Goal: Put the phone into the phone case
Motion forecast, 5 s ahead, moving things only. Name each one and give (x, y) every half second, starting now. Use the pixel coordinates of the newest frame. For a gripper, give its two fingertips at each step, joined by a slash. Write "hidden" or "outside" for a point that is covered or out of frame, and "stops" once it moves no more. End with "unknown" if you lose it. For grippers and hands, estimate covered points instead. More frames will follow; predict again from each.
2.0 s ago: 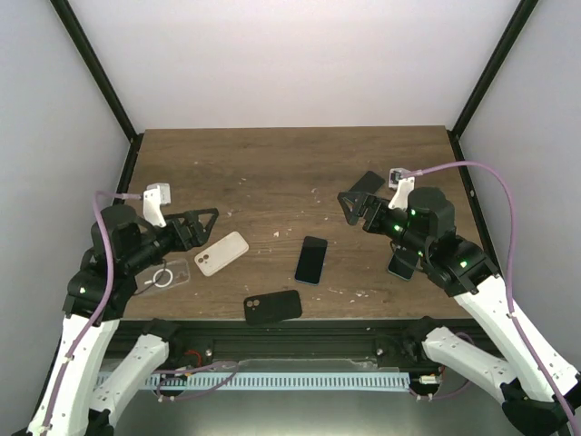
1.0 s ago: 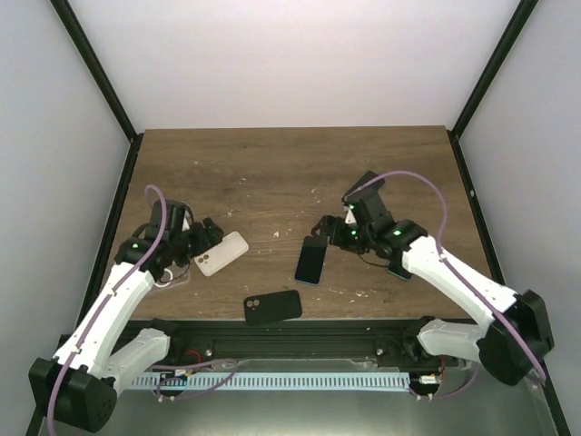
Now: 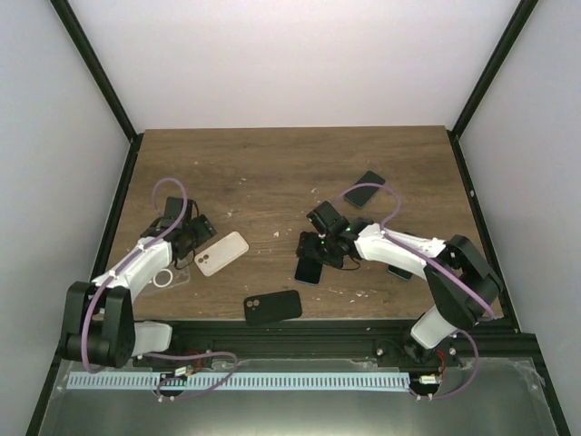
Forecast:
pale pink phone case: (221, 253) (221, 253) (224, 266) (222, 271) (222, 271) (222, 271) (221, 268) (239, 246) (251, 242) stops
robot's left gripper: (190, 242)/(210, 227) (205, 242)/(225, 233) (215, 249)/(231, 244) (214, 245)/(226, 239) (211, 260)/(219, 249) (216, 263)/(222, 252) (224, 254)/(224, 254) (247, 231)/(247, 231) (252, 231)/(276, 219) (288, 243)/(318, 246) (296, 255)/(326, 263)
robot's right gripper: (297, 251)/(323, 259) (296, 250)/(322, 255) (295, 246)/(321, 251) (297, 244)/(323, 249) (301, 242)/(327, 246) (303, 243)/(329, 247) (304, 244)/(331, 249) (314, 232)/(342, 237) (326, 224)/(354, 229) (349, 202)/(378, 209) (367, 197)/(396, 205)

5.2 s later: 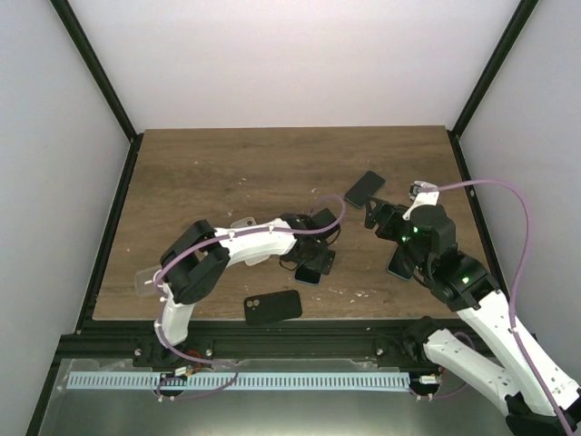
pale pink phone case: (251, 242) (251, 242) (251, 242) (251, 242) (251, 242) (251, 242) (251, 242) (256, 240) (261, 237) stops
blue-edged black phone: (311, 260) (316, 262) (329, 268) (330, 268) (330, 268) (330, 268) (328, 265) (320, 253) (314, 244) (315, 247) (314, 249)
robot's left gripper: (295, 257)/(325, 266) (305, 254)/(324, 264) (298, 235)/(322, 252) (237, 223)/(264, 215) (226, 238)/(249, 222) (227, 240)/(249, 225) (228, 244)/(249, 229) (235, 244)/(251, 231) (251, 241)/(265, 231) (236, 226)/(250, 213) (228, 230)/(242, 216)
robot's right gripper: (369, 198)/(398, 206) (374, 198)/(403, 207) (366, 200)/(395, 203) (326, 218)/(352, 188) (328, 274)/(327, 239) (335, 290)/(324, 259) (332, 285)/(321, 257) (307, 264)/(308, 241) (303, 254)/(318, 232) (310, 259)/(321, 235) (307, 257)/(317, 237)

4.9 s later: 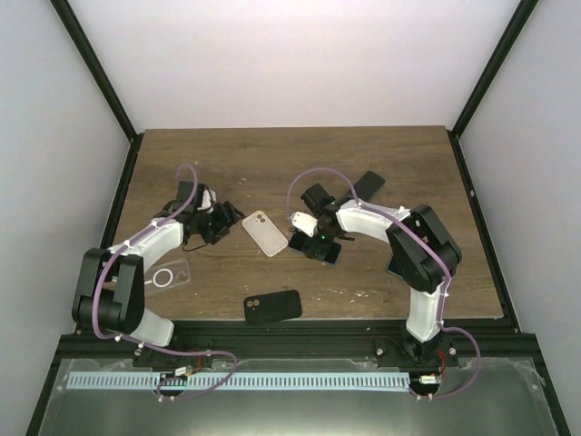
blue-edged black phone: (315, 248) (309, 250) (292, 239) (259, 220) (256, 224) (260, 231) (263, 235) stops
robot's left gripper: (229, 229)/(243, 215) (223, 230)/(238, 215) (212, 231)/(226, 213) (212, 234)/(225, 216) (213, 235)/(226, 217) (214, 235)/(226, 218) (216, 235)/(228, 218) (226, 234)/(238, 219) (229, 236)/(242, 223) (229, 235)/(242, 223) (235, 233)/(246, 223)
robot's right gripper: (309, 257)/(319, 237) (306, 261)/(319, 243) (278, 240)/(297, 227) (248, 224)/(268, 214) (243, 225)/(264, 215) (246, 236)/(266, 226) (251, 238)/(273, 228) (254, 232)/(280, 223) (276, 235)/(288, 233) (272, 242)/(281, 241) (281, 239)/(287, 240)

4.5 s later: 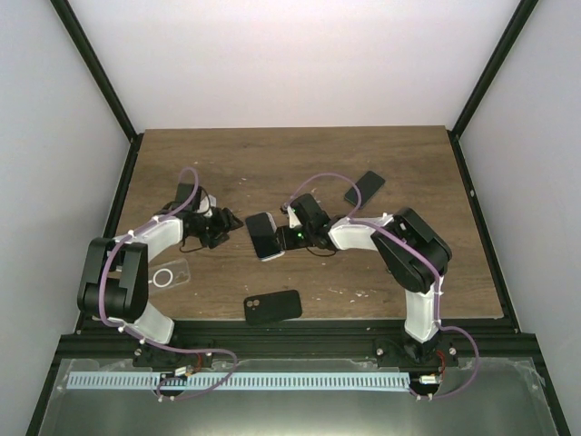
robot's left gripper: (229, 235)/(242, 223) (236, 232)/(247, 223) (241, 228)/(250, 221) (249, 231)/(256, 227) (251, 232)/(259, 226) (249, 234)/(261, 227) (244, 242)/(258, 234) (247, 254)/(255, 250) (254, 255)/(256, 254) (244, 246)/(251, 241) (244, 239)/(251, 234)
robot's right gripper: (272, 242)/(281, 241) (281, 238)/(287, 238) (275, 234)/(279, 234) (273, 235)/(276, 236) (272, 234)/(276, 235) (272, 236)/(275, 237) (274, 246)/(281, 247) (273, 256)/(278, 256) (273, 256)/(277, 256) (272, 250)/(280, 252) (262, 233)/(271, 235)

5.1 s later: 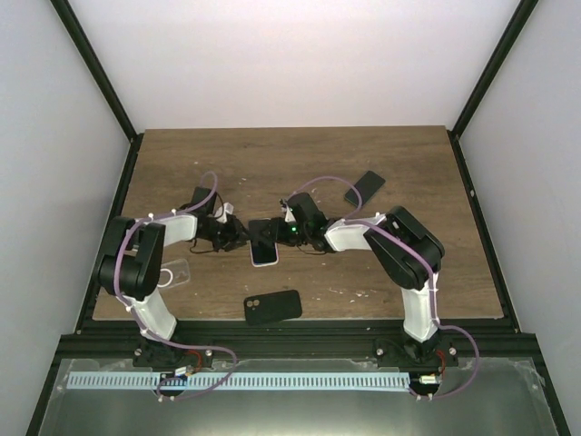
pale pink phone case: (263, 243) (263, 243) (261, 243) (260, 244) (258, 246) (258, 243) (261, 233) stops
blue-edged black phone: (262, 242) (262, 242) (261, 243) (259, 244) (257, 246) (257, 243) (261, 233) stops
robot's left gripper: (246, 241)/(252, 236) (249, 239)/(253, 236) (248, 241)/(251, 238) (245, 245)/(248, 242) (244, 247)/(248, 243) (245, 250)/(249, 246) (236, 215)/(247, 204) (242, 211)/(246, 204) (245, 205)/(243, 201) stops
robot's right gripper: (262, 232)/(271, 235) (268, 233)/(280, 236) (262, 235)/(273, 239) (258, 233)/(268, 239) (254, 234)/(263, 241) (257, 247)/(259, 249) (264, 232)/(265, 232) (272, 225)/(272, 225) (270, 228)/(269, 229) (265, 230)/(264, 230) (261, 227)/(260, 228)

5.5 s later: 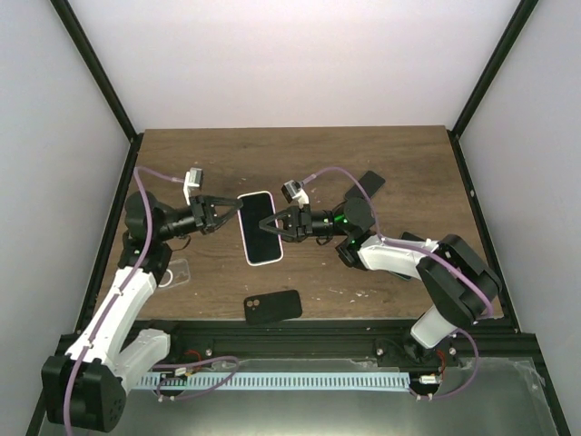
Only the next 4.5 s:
pale pink phone case: (260, 228) (262, 220) (263, 209) (264, 205) (266, 209) (281, 211) (286, 214) (287, 217) stops
blue-edged black phone: (260, 228) (262, 220) (263, 209) (264, 205) (266, 209) (281, 211) (286, 214) (287, 217) stops
robot's left gripper: (242, 204)/(242, 203) (242, 210)/(244, 203) (249, 234)/(250, 227) (253, 233)/(253, 232) (249, 235)/(253, 229) (231, 231)/(249, 222) (220, 242)/(241, 229) (208, 248)/(231, 231) (191, 254)/(216, 234) (180, 260)/(195, 243)
robot's right gripper: (260, 225)/(259, 226) (259, 221)/(258, 222) (264, 199)/(264, 201) (263, 200)/(264, 201) (265, 204)/(266, 205) (285, 201)/(287, 202) (285, 209)/(287, 211) (284, 211)/(294, 217) (289, 196)/(310, 204) (313, 195)/(338, 197)

